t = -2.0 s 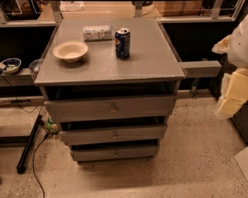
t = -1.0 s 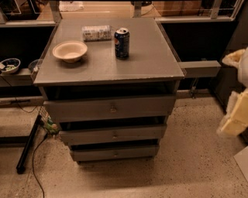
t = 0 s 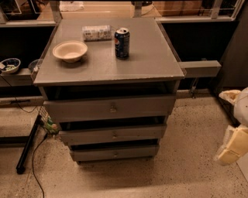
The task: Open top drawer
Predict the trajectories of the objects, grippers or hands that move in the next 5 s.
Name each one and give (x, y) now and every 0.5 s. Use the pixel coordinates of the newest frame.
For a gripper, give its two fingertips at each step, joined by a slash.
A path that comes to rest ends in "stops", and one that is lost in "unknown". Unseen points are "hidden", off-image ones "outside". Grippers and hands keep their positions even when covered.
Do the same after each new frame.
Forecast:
robot gripper: (220, 95)/(217, 161) (219, 94)/(214, 159) (204, 92)/(200, 151) (187, 93)/(187, 146) (177, 95)/(180, 145) (171, 89)/(172, 136) (164, 83)/(165, 128) (163, 86)/(163, 131) (162, 92)/(159, 138) (154, 91)/(151, 135) (146, 91)/(144, 132)

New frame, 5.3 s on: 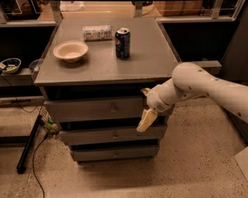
gray wooden drawer with knob: (111, 102) (111, 102) (111, 102) (111, 102) (111, 102) (111, 102) (111, 102) (111, 102) (111, 102) (111, 105) (111, 107)
robot gripper: (141, 90)/(139, 130) (140, 93)/(139, 134) (140, 94)/(139, 135) (142, 91)/(140, 133) (145, 83)/(142, 126) (142, 84)/(140, 126) (139, 87)/(137, 126) (138, 88)/(137, 127) (139, 91)/(137, 131) (140, 97)/(140, 137) (143, 101)/(145, 144)

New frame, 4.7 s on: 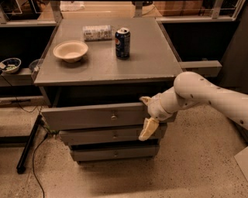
gray wooden drawer with knob: (111, 106) (111, 107) (111, 107) (111, 107) (111, 107) (111, 107) (111, 107) (111, 107) (111, 109) (111, 112) (112, 116)
robot gripper: (140, 99)/(141, 139) (143, 100)/(145, 144) (143, 98)/(144, 143) (139, 95)/(141, 139) (136, 94)/(138, 136) (135, 96)/(138, 138) (133, 100)/(138, 143) (133, 101)/(139, 144) (133, 104)/(141, 149) (134, 109)/(143, 157) (137, 116)/(147, 166)

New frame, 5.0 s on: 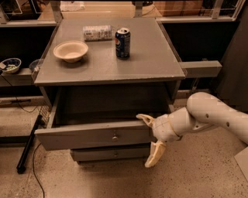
robot gripper: (137, 116)/(147, 166) (137, 118)/(148, 169) (140, 126)/(154, 182) (145, 136)/(161, 196) (148, 141)/(167, 196) (151, 139)/(166, 196) (154, 138)/(165, 196) (151, 131)/(160, 194) (145, 121)/(153, 183) (136, 119)/(144, 177) (125, 121)/(134, 172)

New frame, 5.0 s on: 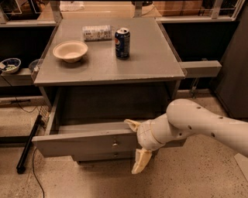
robot gripper: (125, 121)/(134, 172) (125, 123)/(136, 176) (125, 127)/(140, 183) (127, 130)/(143, 188) (129, 129)/(144, 186) (132, 125)/(144, 182) (136, 121)/(144, 177) (133, 120)/(142, 174) (128, 119)/(137, 169) (128, 120)/(137, 170) (127, 121)/(138, 172)

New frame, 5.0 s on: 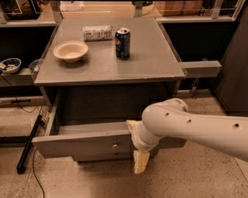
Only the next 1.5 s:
gray wooden drawer with knob: (112, 121) (112, 122) (112, 125) (113, 126)
robot gripper: (127, 121)/(138, 172) (132, 128)/(147, 181) (135, 133)/(155, 190) (136, 136)/(158, 194)

